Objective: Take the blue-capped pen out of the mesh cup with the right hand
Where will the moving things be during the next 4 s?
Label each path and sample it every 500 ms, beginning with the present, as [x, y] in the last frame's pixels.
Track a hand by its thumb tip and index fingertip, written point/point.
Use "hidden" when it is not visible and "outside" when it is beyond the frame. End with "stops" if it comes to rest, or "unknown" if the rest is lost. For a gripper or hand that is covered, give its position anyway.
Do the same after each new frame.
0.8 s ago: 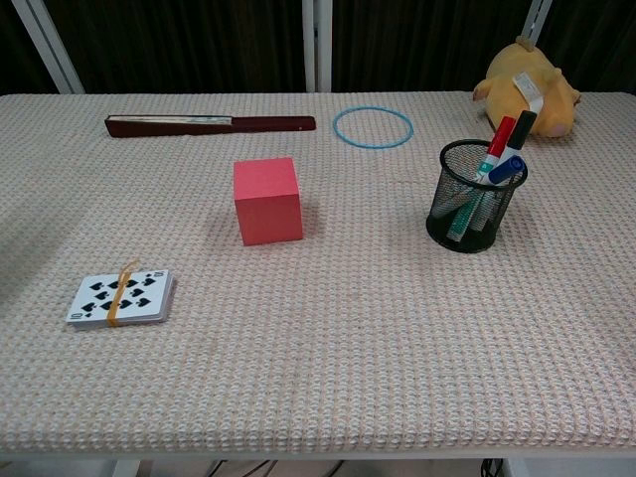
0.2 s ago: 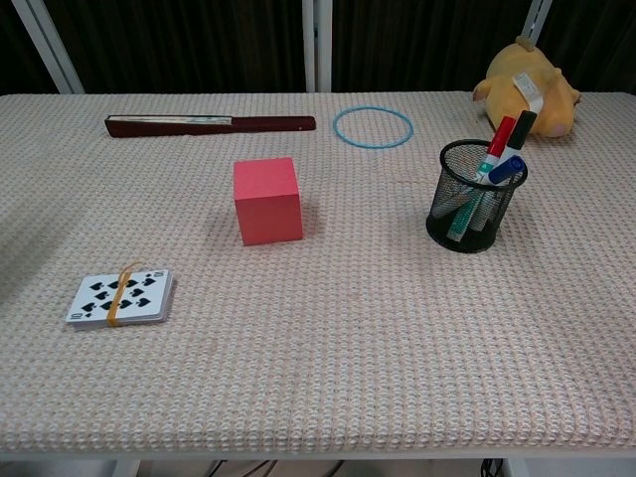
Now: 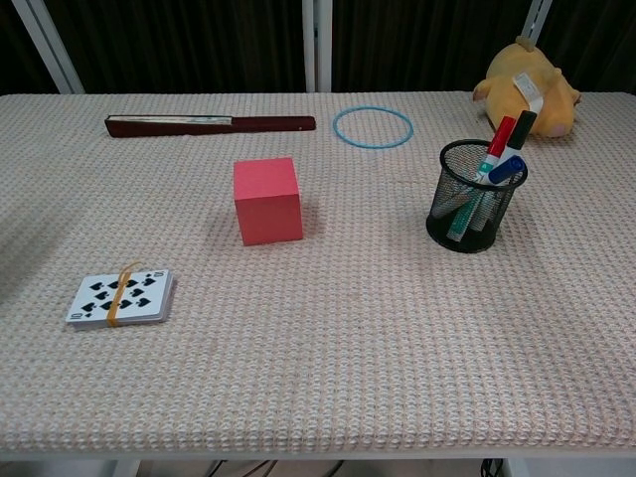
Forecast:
blue-capped marker pen: [480, 186] [480, 186] [480, 186] [481, 186] [488, 173] [532, 107] [603, 82] [577, 182] [542, 220]
five-fingered robot hand: outside outside [513, 188]/[486, 133] [508, 185]/[492, 150] [511, 171]/[506, 150] [516, 154]/[513, 134] outside [603, 193]/[573, 121] outside

